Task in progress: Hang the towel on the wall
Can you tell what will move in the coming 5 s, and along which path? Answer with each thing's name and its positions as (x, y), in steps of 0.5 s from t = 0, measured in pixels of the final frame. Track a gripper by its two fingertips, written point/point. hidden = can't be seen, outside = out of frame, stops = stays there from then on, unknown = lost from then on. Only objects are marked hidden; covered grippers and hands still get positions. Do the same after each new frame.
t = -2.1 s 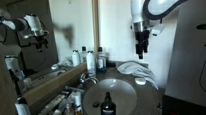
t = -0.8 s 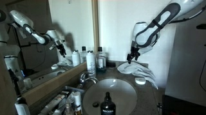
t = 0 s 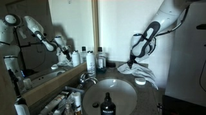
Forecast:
light grey towel: (137, 71) (137, 71) (136, 65) (130, 49) (134, 30) (135, 17) (133, 9) (132, 9) (129, 10) (130, 12) (130, 13)
gripper: (133, 67)/(131, 68) (133, 65)/(132, 65) (132, 53)/(131, 53) (128, 32)/(127, 32) (134, 7)/(132, 8) outside outside outside outside outside outside

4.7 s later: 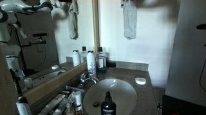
light grey towel: (130, 12) (131, 13) (130, 13) (130, 15) (130, 15) (130, 15) (129, 15) (128, 14) (127, 14) (126, 13) (126, 12)

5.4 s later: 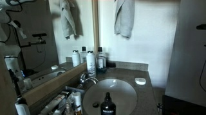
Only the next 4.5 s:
light grey towel: (125, 11) (124, 11) (124, 10) (126, 13) (128, 17) (132, 21) (132, 27) stops

